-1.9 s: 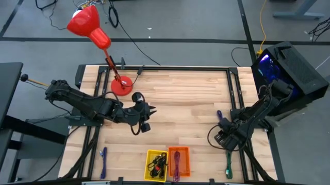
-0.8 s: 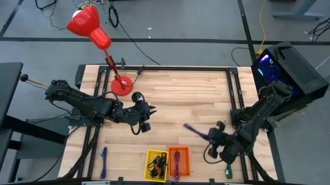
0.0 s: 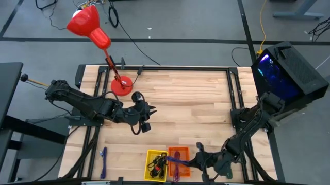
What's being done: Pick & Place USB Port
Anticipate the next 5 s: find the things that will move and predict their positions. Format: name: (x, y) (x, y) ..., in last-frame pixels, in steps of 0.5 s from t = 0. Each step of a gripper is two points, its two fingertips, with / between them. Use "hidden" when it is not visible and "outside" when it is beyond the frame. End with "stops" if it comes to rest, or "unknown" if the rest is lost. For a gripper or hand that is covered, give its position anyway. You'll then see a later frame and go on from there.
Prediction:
purple coiled cable: (181, 162) (180, 163) (178, 163) (177, 161) (177, 160) (174, 163) (174, 163) (175, 163) (176, 161) stops
robot's right gripper: (186, 165)/(186, 165) (185, 167)/(185, 167) (182, 168)/(182, 168) (181, 166)/(181, 166) (181, 167)/(181, 167) (181, 169)/(181, 167) (179, 166)/(180, 162) (176, 165)/(176, 161) (181, 157)/(181, 154) (193, 152)/(193, 149) (221, 158)/(222, 156)

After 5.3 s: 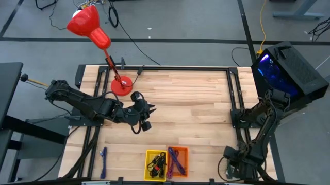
green coiled cable: (228, 163) (228, 163) (228, 163) (229, 163) (227, 160) (223, 154) (221, 153) (219, 153) (214, 153) (205, 144) (193, 151)
robot's right gripper: (231, 163)/(232, 160) (237, 168)/(238, 165) (231, 168)/(235, 160) (227, 170)/(231, 163) (220, 165)/(224, 158) (216, 158)/(219, 151) (219, 160)/(223, 154) (217, 161)/(221, 155) (218, 158)/(218, 157) (215, 149)/(215, 149) (195, 158)/(195, 158)

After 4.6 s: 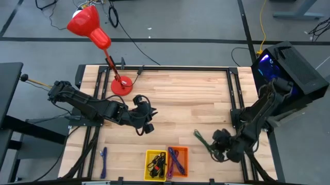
green coiled cable: (204, 142) (190, 153) (181, 160) (178, 162) (177, 162) stops
robot's left gripper: (157, 109)/(158, 112) (156, 107)/(158, 110) (156, 107)/(158, 110) (156, 107)/(158, 110) (156, 107)/(158, 110) (156, 107)/(158, 110) (156, 108)/(158, 111) (130, 128)/(131, 131) (112, 156)/(113, 157) (107, 167)/(107, 167) (107, 171)/(107, 171)
robot's right gripper: (210, 147)/(210, 147) (192, 160)/(192, 160) (182, 169)/(182, 169) (181, 166)/(181, 166) (181, 165)/(181, 164) (181, 166)/(181, 164) (180, 164)/(181, 163) (189, 149)/(189, 148) (194, 140)/(194, 139) (194, 142)/(194, 141) (194, 145)/(194, 145)

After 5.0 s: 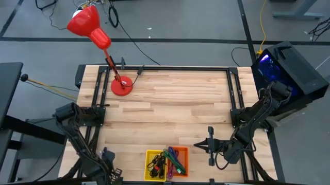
purple cable with silver plug: (104, 162) (104, 162) (104, 163) (108, 159) (124, 144) (148, 122) (164, 112) (175, 110) (186, 108) (191, 111) (197, 131)
robot's left gripper: (107, 171)/(107, 171) (104, 169)/(107, 171) (104, 170)/(108, 172) (106, 170)/(106, 170) (118, 147)/(118, 147) (146, 126)/(146, 126) (169, 112)/(169, 112) (178, 112)/(178, 112) (183, 111)/(183, 111) (181, 110)/(182, 111) (169, 103)/(170, 104)
robot's right gripper: (194, 145)/(194, 145) (194, 145)/(194, 145) (194, 146)/(194, 146) (194, 146)/(194, 146) (194, 146)/(194, 145) (188, 136)/(188, 135) (180, 121)/(180, 116) (184, 111)/(186, 101) (186, 109)/(187, 100) (187, 108)/(187, 107) (196, 136)/(196, 135)

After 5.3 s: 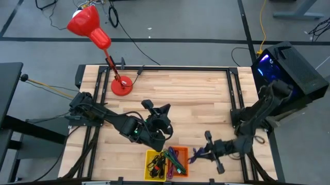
purple cable with silver plug: (199, 154) (191, 157) (184, 160) (182, 160) (181, 160) (180, 160) (180, 160) (178, 158) (177, 155) stops
robot's left gripper: (169, 104)/(170, 104) (170, 104)/(170, 105) (170, 106)/(171, 106) (170, 105)/(171, 106) (170, 105)/(171, 106) (169, 105)/(169, 106) (169, 104)/(170, 105) (169, 104)/(170, 105) (160, 99)/(160, 100) (140, 94)/(140, 94) (132, 106)/(133, 107)
robot's right gripper: (195, 156)/(195, 155) (183, 163)/(183, 163) (183, 162)/(183, 161) (182, 161)/(182, 161) (180, 159)/(180, 158) (180, 161)/(179, 155) (179, 162)/(178, 153) (177, 159)/(176, 150) (175, 146)/(175, 137) (199, 121)/(200, 115) (207, 106)/(210, 101)

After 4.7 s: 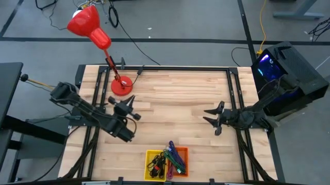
robot's left gripper: (134, 95)/(135, 95) (132, 112)/(133, 112) (127, 124)/(128, 125) (126, 125)/(126, 126) (127, 124)/(127, 125) (128, 129)/(128, 130) (130, 116)/(130, 116) (128, 99)/(127, 98) (127, 94)/(127, 94) (125, 91)/(125, 90) (127, 95)/(127, 95)
robot's right gripper: (203, 117)/(204, 111) (209, 101)/(214, 96) (207, 105)/(211, 100) (207, 109)/(209, 103) (219, 94)/(221, 89) (229, 80)/(231, 78) (236, 73)/(240, 73) (236, 73)/(239, 73) (234, 74)/(238, 74) (234, 74)/(237, 74) (208, 107)/(208, 103)

